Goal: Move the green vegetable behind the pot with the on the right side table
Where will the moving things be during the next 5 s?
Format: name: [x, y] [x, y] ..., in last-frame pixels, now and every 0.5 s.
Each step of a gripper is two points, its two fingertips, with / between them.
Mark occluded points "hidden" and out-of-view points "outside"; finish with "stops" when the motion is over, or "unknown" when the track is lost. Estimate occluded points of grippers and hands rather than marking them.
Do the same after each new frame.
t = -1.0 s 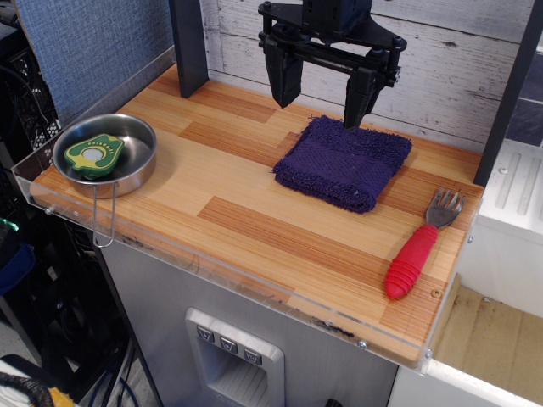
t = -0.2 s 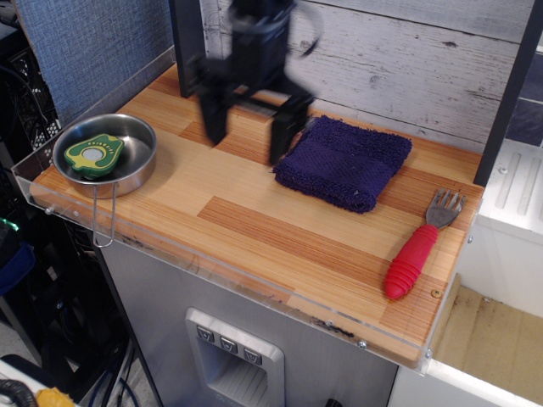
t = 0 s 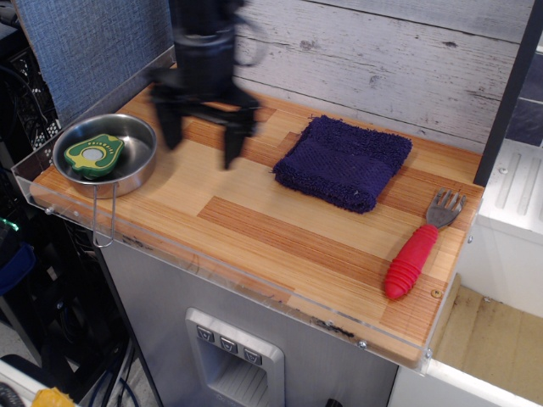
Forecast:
green toy pepper half: [94, 155] [94, 155] [94, 155] [94, 155] [91, 157] [94, 162] [81, 157] [83, 132] [161, 200] [220, 248] [274, 239]
black robot gripper: [173, 148]/[227, 167] [111, 146]/[162, 160] [95, 136]/[143, 148] [83, 141]/[130, 153] [76, 161]/[121, 171] [81, 168]/[124, 178] [78, 163]/[111, 172] [78, 140]/[112, 147] [154, 203]/[190, 215] [212, 253]/[248, 266] [264, 245]/[300, 259]

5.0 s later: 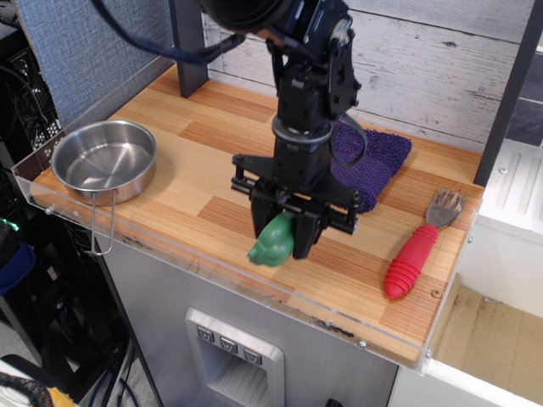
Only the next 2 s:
green toy pepper half: [274, 239] [271, 244] [261, 259] [276, 260] [290, 262]
black robot gripper: [264, 245]/[300, 259] [255, 250]/[295, 263] [229, 269]/[288, 282] [202, 205]/[263, 217] [176, 141]/[238, 151]

